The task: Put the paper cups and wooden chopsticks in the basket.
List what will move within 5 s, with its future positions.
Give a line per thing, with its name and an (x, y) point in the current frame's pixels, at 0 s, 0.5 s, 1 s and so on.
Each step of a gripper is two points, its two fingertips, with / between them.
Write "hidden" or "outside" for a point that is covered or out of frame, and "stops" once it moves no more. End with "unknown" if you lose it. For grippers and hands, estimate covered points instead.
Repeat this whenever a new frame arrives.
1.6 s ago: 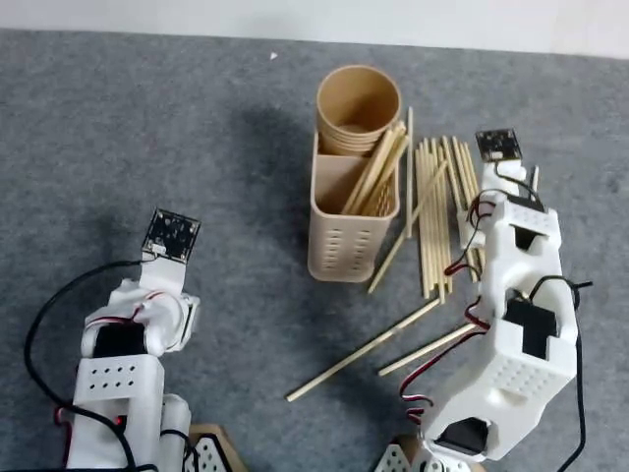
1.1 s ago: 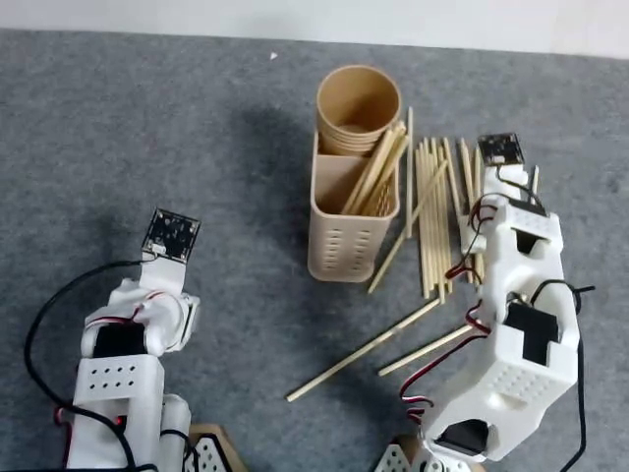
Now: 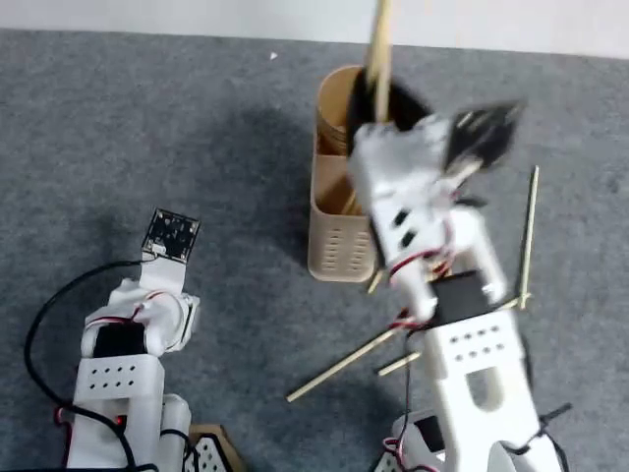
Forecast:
wooden chopstick: (381, 84) (383, 104) (385, 124) (386, 131) (387, 129) (377, 141) (356, 168) (356, 174) (356, 171) (357, 173) (298, 214)
wooden chopstick: (371, 84) (351, 136) (331, 188) (323, 208) (323, 208) (323, 207) (322, 205) (322, 206) (322, 206) (322, 207) (323, 213)
left gripper: (157, 324)/(167, 326) (157, 324)/(167, 326) (157, 324)/(167, 326) (157, 324)/(167, 326) (157, 324)/(167, 326) (157, 324)/(167, 326) (157, 324)/(167, 326) (185, 303)/(195, 307) (234, 207)/(248, 215) (241, 175)/(257, 185) (213, 198)/(230, 205)
right gripper: (363, 69)/(390, 79) (386, 95)/(413, 98) (410, 122)/(436, 116) (403, 154)/(429, 145) (376, 190)/(401, 179) (362, 197)/(383, 189) (362, 171)/(377, 170) (429, 167)/(440, 163) (442, 265)/(454, 265) (443, 306)/(455, 306) (442, 310)/(454, 310)

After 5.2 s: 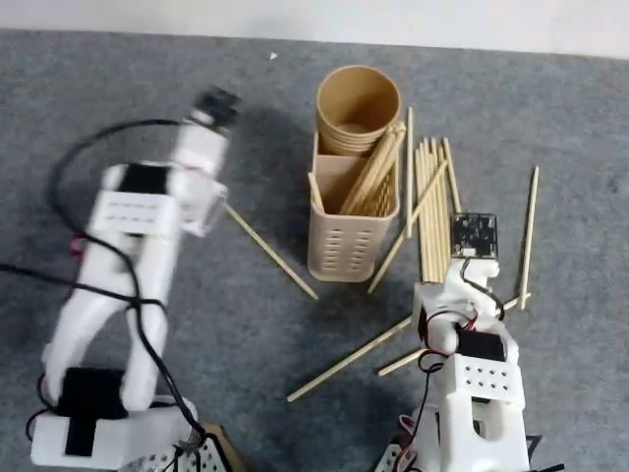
wooden chopstick: (258, 239) (255, 246) (255, 246) (200, 211) (255, 29) (369, 69) (371, 182) (369, 185) stops
left gripper: (199, 205)/(216, 209) (203, 208)/(232, 208) (217, 212)/(227, 209) (173, 167)/(182, 164) (242, 5)/(255, 4) (375, 5)/(387, 8) (378, 11)/(409, 19) (203, 70)/(233, 74) (152, 185)/(174, 190) (160, 249)/(176, 255) (152, 254)/(168, 260)
right gripper: (442, 310)/(454, 310) (442, 311)/(454, 311) (442, 311)/(454, 311) (438, 311)/(450, 311) (438, 311)/(450, 311) (438, 311)/(450, 311) (438, 311)/(450, 311) (464, 297)/(478, 299) (450, 303)/(467, 303) (428, 312)/(450, 311) (419, 315)/(445, 314)

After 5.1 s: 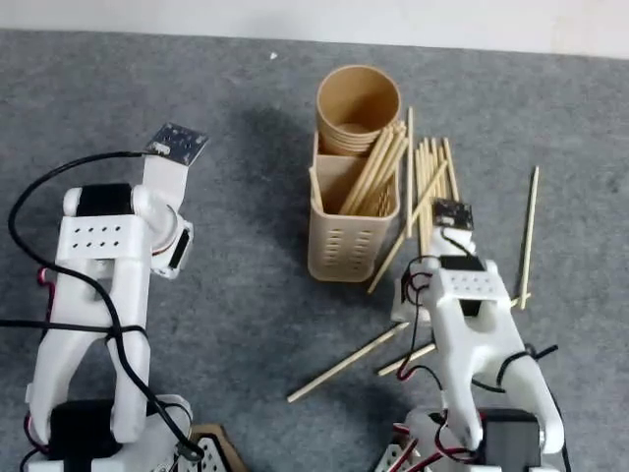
wooden chopstick: (364, 350) (368, 349) (409, 372) (453, 293) (474, 246) (478, 241) (476, 246) (474, 246) (473, 246) (463, 197) (448, 116)
wooden chopstick: (457, 204) (457, 204) (457, 204) (459, 208) (459, 208) (458, 208) (457, 208) (457, 208) (459, 209) (454, 167) (443, 96)
wooden chopstick: (455, 334) (456, 336) (467, 348) (472, 352) hidden hidden (472, 352) (472, 352) (472, 352) hidden hidden
left gripper: (152, 254)/(168, 260) (154, 256)/(170, 262) (154, 256)/(170, 262) (154, 256)/(170, 262) (167, 262)/(182, 267) (171, 265)/(187, 269) stops
right gripper: (418, 315)/(445, 315) (433, 305)/(452, 321) (444, 298)/(456, 306) (494, 226)/(506, 232) (474, 185)/(487, 184) (465, 179)/(485, 175) (459, 181)/(484, 175) (451, 184)/(476, 177) (451, 187)/(469, 182) (450, 145)/(465, 142) (445, 73)/(463, 71)

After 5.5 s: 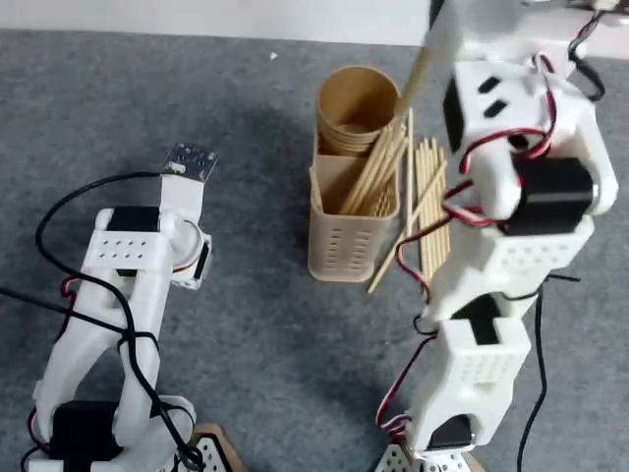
wooden chopstick: (432, 34) (376, 64) (371, 98) (371, 136) (366, 186) stops
wooden chopstick: (432, 25) (377, 51) (371, 84) (374, 132) (375, 190) stops
wooden chopstick: (444, 219) hidden hidden hidden hidden (444, 219) (444, 219) (444, 219) (444, 219) (443, 219) (437, 197)
wooden chopstick: (437, 219) (437, 219) hidden hidden hidden (437, 219) (437, 219) (437, 219) (437, 218) (437, 217) (431, 194)
right gripper: (440, 0)/(462, 0) (386, 5)/(403, 5) (379, 34)/(398, 34) (379, 34)/(413, 29) (454, 86)/(490, 84) (585, 191)/(608, 200) (501, 185)/(531, 185) (482, 184)/(513, 183) (463, 201)/(489, 200) (444, 219)/(465, 216) (425, 206)/(446, 202)

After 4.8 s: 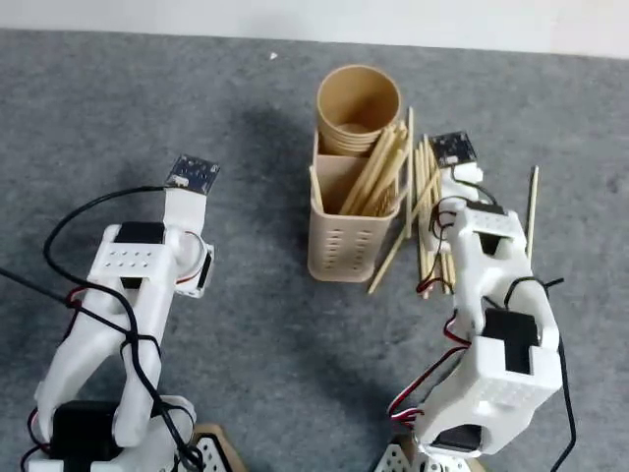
wooden chopstick: (443, 219) (429, 163) (414, 107) (392, 94) (361, 144) (330, 195) stops
wooden chopstick: (437, 216) (423, 160) (408, 104) (386, 92) (354, 144) (322, 197) stops
wooden chopstick: (430, 207) hidden hidden hidden hidden (430, 207) (430, 207) (430, 207) (429, 207) (417, 160) (405, 112)
wooden chopstick: (427, 216) hidden hidden hidden hidden (427, 216) (427, 216) (427, 216) (426, 214) (414, 165) (402, 116)
wooden chopstick: (422, 224) (422, 224) (422, 224) (422, 224) hidden hidden (422, 224) (422, 224) (423, 223) (417, 239) (411, 254)
wooden chopstick: (407, 227) (407, 227) (407, 227) (407, 227) (407, 227) (407, 227) (407, 227) (407, 227) (405, 227) (397, 225) (388, 223)
right gripper: (432, 230)/(451, 226) (415, 169)/(437, 167) (398, 108)/(423, 107) (383, 83)/(411, 82) (373, 113)/(402, 107) (363, 143)/(392, 132) (484, 180)/(517, 182) (421, 244)/(448, 242) (422, 248)/(435, 246) (407, 186)/(423, 185) (392, 124)/(411, 124)

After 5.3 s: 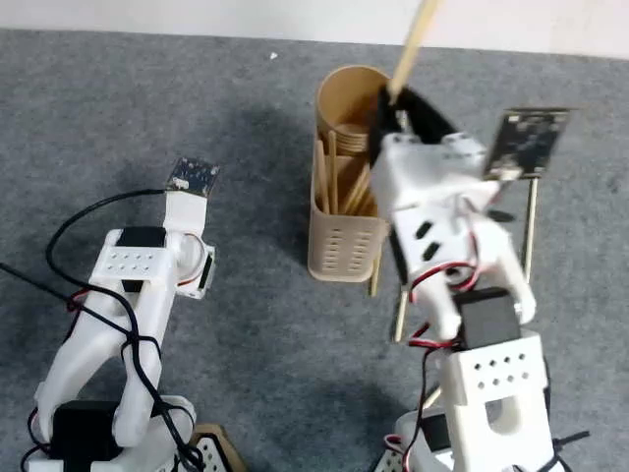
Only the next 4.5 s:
wooden chopstick: (398, 84) (338, 108) (327, 128) (320, 135) stops
wooden chopstick: (395, 87) (335, 111) (323, 130) (316, 136) stops
wooden chopstick: (407, 264) hidden (407, 264) (410, 264) (419, 264) (439, 259) (506, 236) (522, 246) (538, 250) (542, 251)
wooden chopstick: (530, 237) (530, 237) (530, 237) hidden hidden (530, 237) hidden (532, 237) (546, 243) (550, 243)
right gripper: (383, 88)/(404, 88) (338, 143)/(361, 137) (403, 150)/(437, 144) (467, 172)/(503, 172) (441, 226)/(468, 225) (433, 266)/(453, 265) (499, 250)/(519, 252) (517, 251)/(540, 255) (532, 256)/(553, 260) (538, 252)/(560, 258)

